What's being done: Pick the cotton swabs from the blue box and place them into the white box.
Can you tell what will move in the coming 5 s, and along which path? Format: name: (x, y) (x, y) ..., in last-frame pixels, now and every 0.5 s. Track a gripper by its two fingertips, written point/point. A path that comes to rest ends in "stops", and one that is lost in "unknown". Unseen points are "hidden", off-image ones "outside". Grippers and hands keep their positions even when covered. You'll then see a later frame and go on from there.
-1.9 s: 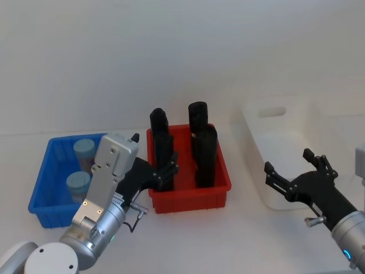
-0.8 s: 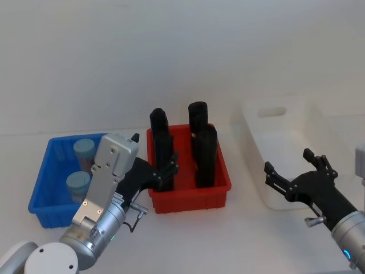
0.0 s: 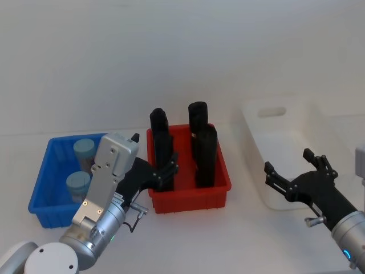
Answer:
cotton swab jar with blue lid: (80, 187) (80, 187) (80, 187) (80, 187) (80, 187) (80, 187) (78, 187) (81, 182) (89, 169) (97, 157) (120, 151)
robot's left gripper: (132, 144)/(169, 162) (129, 145)/(166, 161) (104, 149)/(142, 160) (79, 158)/(115, 166) (63, 166)/(98, 171) (54, 174)/(88, 177) (54, 181)/(86, 183) (62, 182)/(84, 184) (63, 163)/(86, 166) (78, 144)/(101, 151) (107, 137)/(129, 147)

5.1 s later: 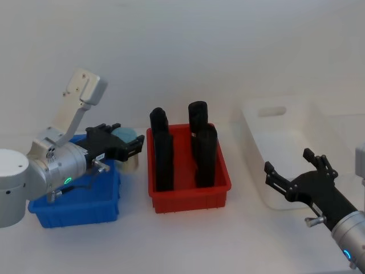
cotton swab jar with blue lid: (125, 150) (139, 150) (153, 150) (162, 150) (163, 150) (163, 150) (163, 150) (164, 150) (165, 149) (166, 149) (197, 140)
robot's left gripper: (114, 136)/(135, 147) (142, 134)/(162, 146) (151, 134)/(170, 147) (153, 134)/(172, 147) (154, 134)/(173, 147) (154, 133)/(173, 147) (154, 133)/(173, 147) (154, 133)/(173, 147) (154, 133)/(174, 147) (150, 130)/(177, 150) (150, 130)/(177, 151)
robot's right gripper: (262, 172)/(299, 159) (262, 172)/(299, 159) (257, 175)/(293, 160) (227, 186)/(260, 165) (189, 195)/(219, 170) (169, 191)/(198, 165) (155, 181)/(184, 157) (144, 176)/(169, 155) (142, 172)/(160, 156) (146, 169)/(165, 154) (167, 160)/(187, 147)

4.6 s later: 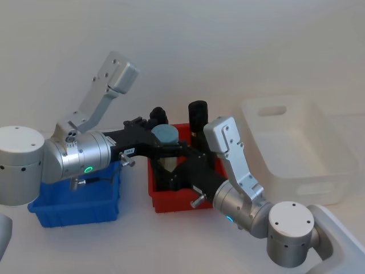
cotton swab jar with blue lid: (166, 149) (204, 138) (247, 129) (299, 126) (313, 132) (306, 144) (303, 180) (301, 181) stops
robot's left gripper: (150, 130)/(177, 151) (149, 130)/(177, 151) (149, 130)/(177, 151) (150, 130)/(177, 151) (150, 130)/(177, 151) (150, 130)/(177, 151) (150, 130)/(177, 151) (150, 130)/(177, 151) (149, 131)/(177, 152) (145, 135)/(175, 156) (140, 139)/(173, 159)
robot's right gripper: (147, 168)/(166, 154) (175, 157)/(196, 145) (230, 143)/(253, 135) (280, 139)/(304, 134) (292, 146)/(314, 143) (284, 150)/(306, 147) (274, 151)/(306, 146) (277, 136)/(311, 130) (278, 135)/(313, 129) (273, 149)/(308, 140) (266, 165)/(302, 153)

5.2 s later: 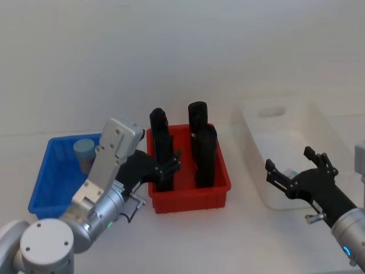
black folded umbrella: (206, 157) (206, 157) (206, 157) (206, 157) (206, 157) (206, 157) (206, 157) (206, 157) (206, 157) (207, 151) (217, 129)
robot's right gripper: (263, 170)/(299, 157) (262, 172)/(298, 159) (262, 172)/(299, 159) (259, 170)/(295, 156) (244, 163)/(277, 146) (223, 156)/(252, 137) (204, 154)/(229, 135) (191, 155)/(215, 137) (187, 152)/(204, 139) (189, 145)/(200, 136) (195, 122)/(208, 114)

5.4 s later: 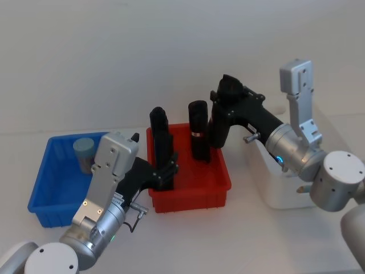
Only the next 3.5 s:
cotton swab jar with blue lid: (300, 182) (300, 182) (300, 182) (300, 182) (303, 181) (309, 179) stops
black folded umbrella: (224, 111) (257, 107) (290, 102) (299, 119) (293, 147) (284, 156) (283, 158) (283, 159)
robot's right gripper: (207, 101)/(221, 94) (240, 85)/(257, 78) (275, 88)/(293, 82) (285, 101)/(303, 96) (279, 119)/(301, 113) (271, 125)/(305, 116) stops

